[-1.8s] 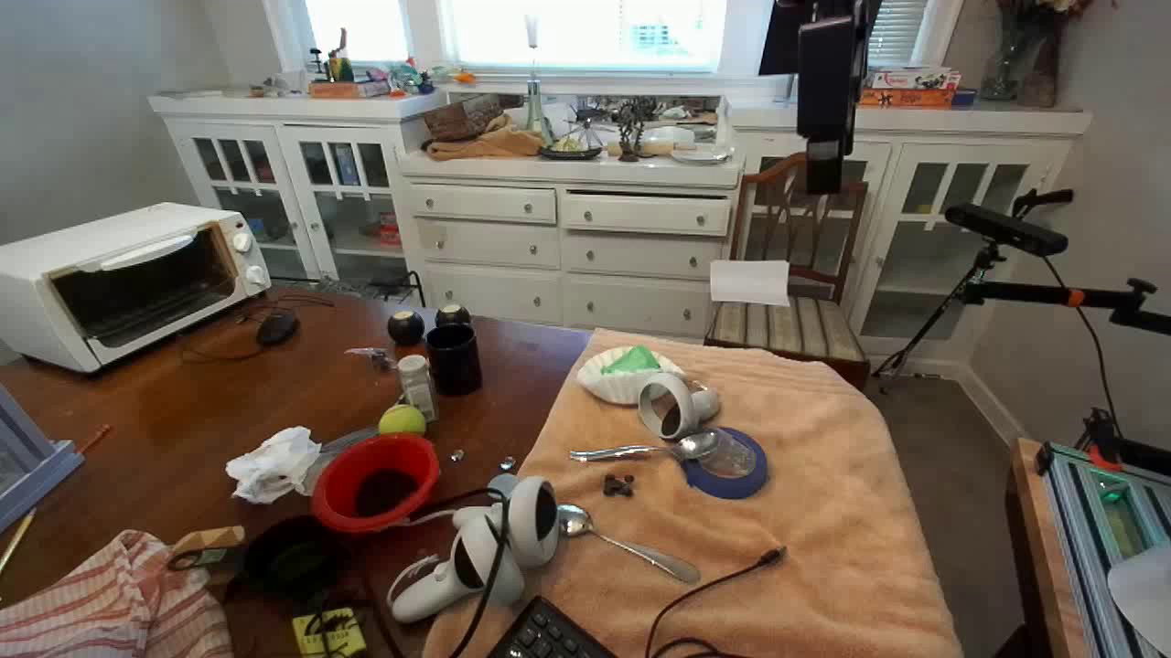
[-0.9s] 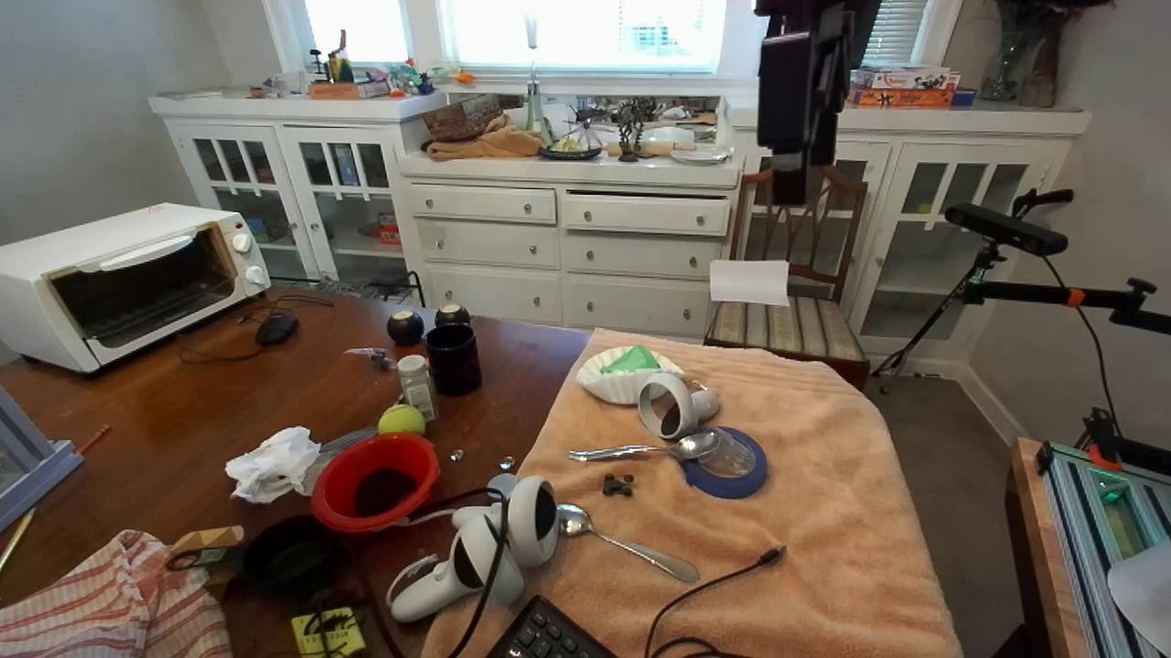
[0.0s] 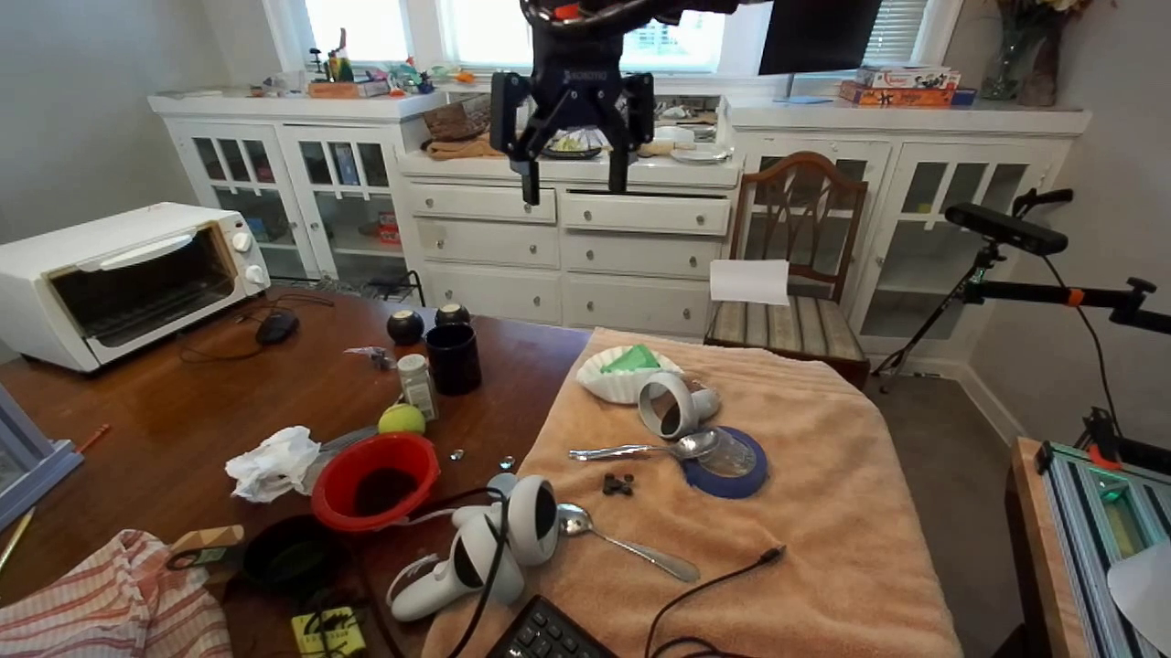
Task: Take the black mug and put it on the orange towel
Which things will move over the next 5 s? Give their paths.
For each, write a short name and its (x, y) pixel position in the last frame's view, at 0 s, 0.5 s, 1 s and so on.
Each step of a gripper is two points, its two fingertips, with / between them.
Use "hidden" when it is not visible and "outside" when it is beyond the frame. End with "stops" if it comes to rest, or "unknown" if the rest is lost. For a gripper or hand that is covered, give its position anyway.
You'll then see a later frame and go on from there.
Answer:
gripper: (616, 193)/(537, 204) (555, 207)/(479, 204) (536, 227)/(461, 221) (520, 278)/(452, 275) (512, 294)/(450, 288) (523, 314)/(466, 305) (526, 321)/(471, 312) (533, 339)/(481, 330) (526, 348)/(476, 337) (516, 352)/(472, 339) (509, 355)/(471, 343)

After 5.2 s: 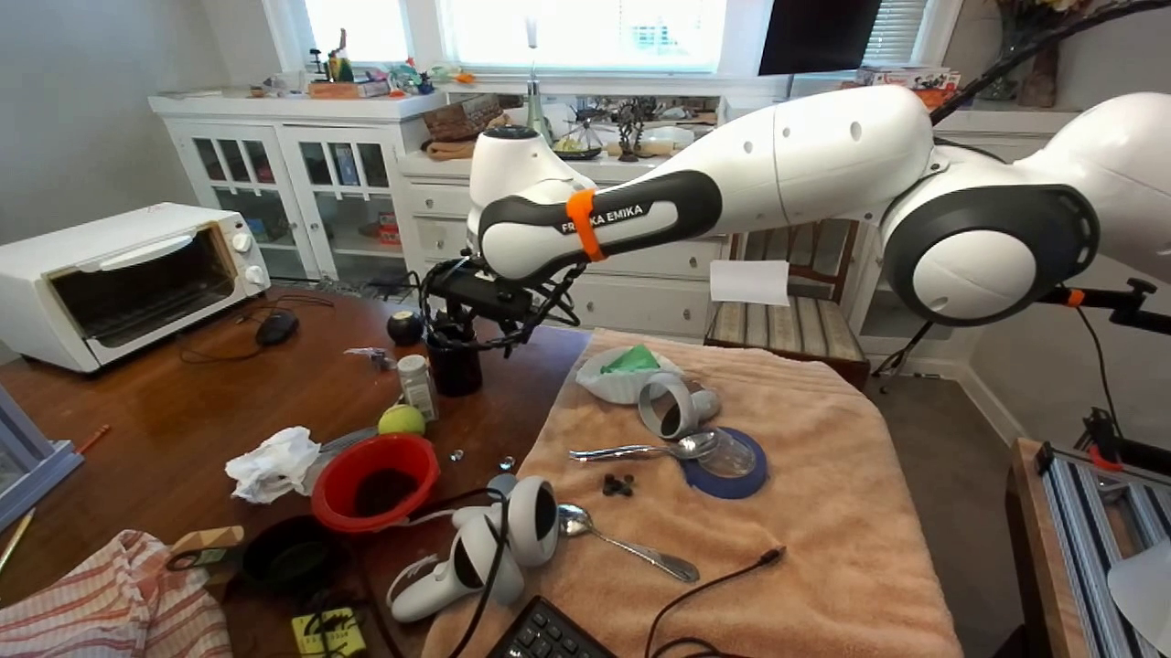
black mug: (454, 358) (454, 358) (454, 358) (472, 358) (492, 358) (514, 358) (535, 362) (539, 362) (530, 360) (518, 351) (504, 321)
gripper: (508, 355)/(470, 343) (508, 355)/(464, 340) (509, 363)/(470, 349) (514, 350)/(486, 341) (537, 353)/(507, 347) (560, 353)/(534, 352) (583, 353)/(558, 356) (577, 356)/(551, 358) (558, 357)/(549, 357) (548, 353)/(543, 352) (532, 309)/(526, 309)

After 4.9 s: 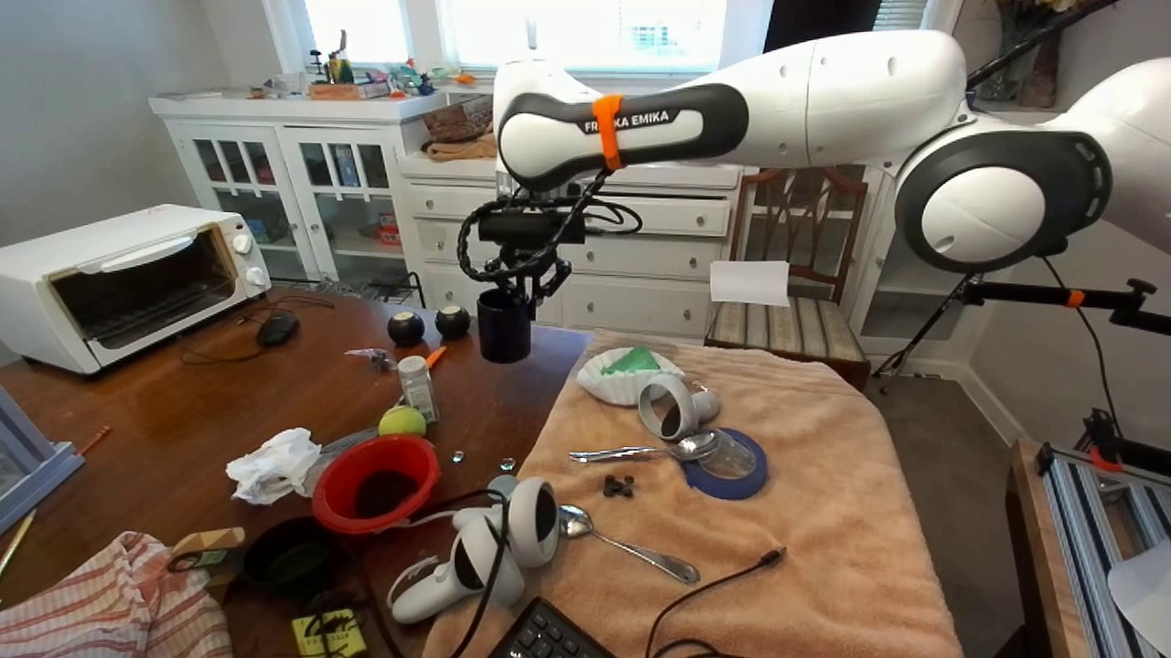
black mug: (503, 325) (509, 295) (517, 299) (530, 298) (542, 311) (559, 332) (606, 377) (671, 401) (699, 417) (711, 433) (732, 462)
gripper: (533, 316)/(528, 316) (539, 286)/(534, 286) (546, 289)/(541, 290) (559, 284)/(554, 286) (566, 295)/(562, 296) (580, 311)/(577, 313) (620, 349)/(619, 353) (689, 374)/(691, 378) (690, 380)/(692, 384) (689, 395)/(693, 399) (706, 426)/(712, 429)

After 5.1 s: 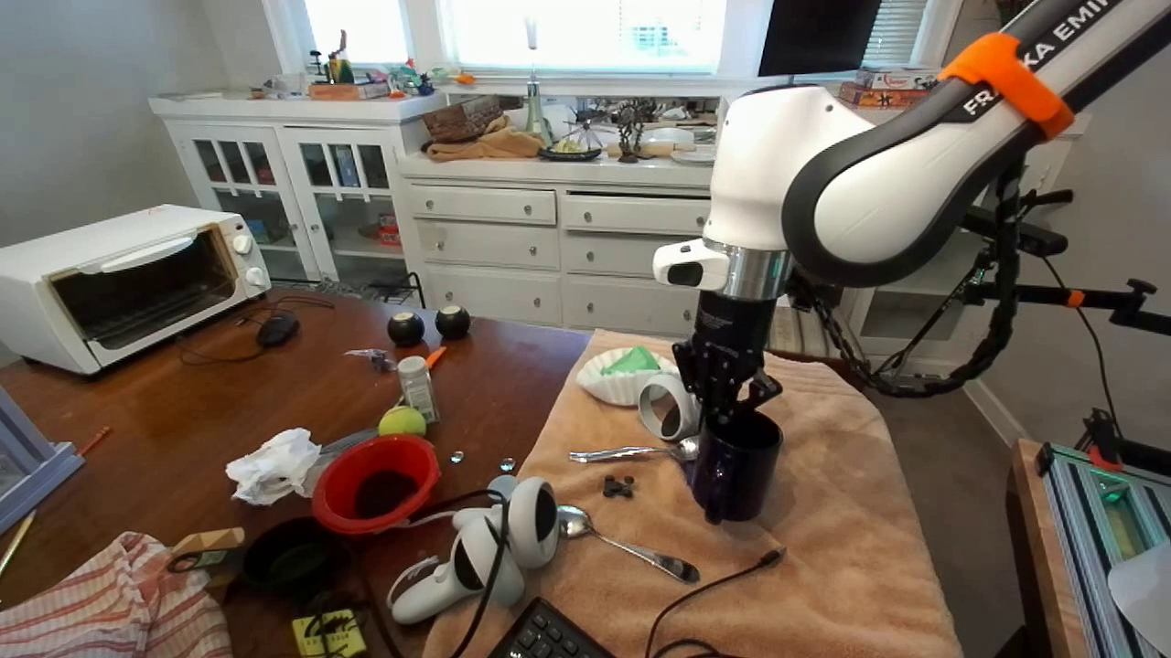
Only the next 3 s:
black mug: (736, 466) (730, 492) (722, 505) (712, 508) stops
gripper: (707, 430)/(713, 434) (704, 455)/(710, 460) (696, 467)/(702, 472) (684, 442)/(713, 468) (717, 366)/(772, 414) (770, 301)/(813, 352) (793, 261)/(808, 301)

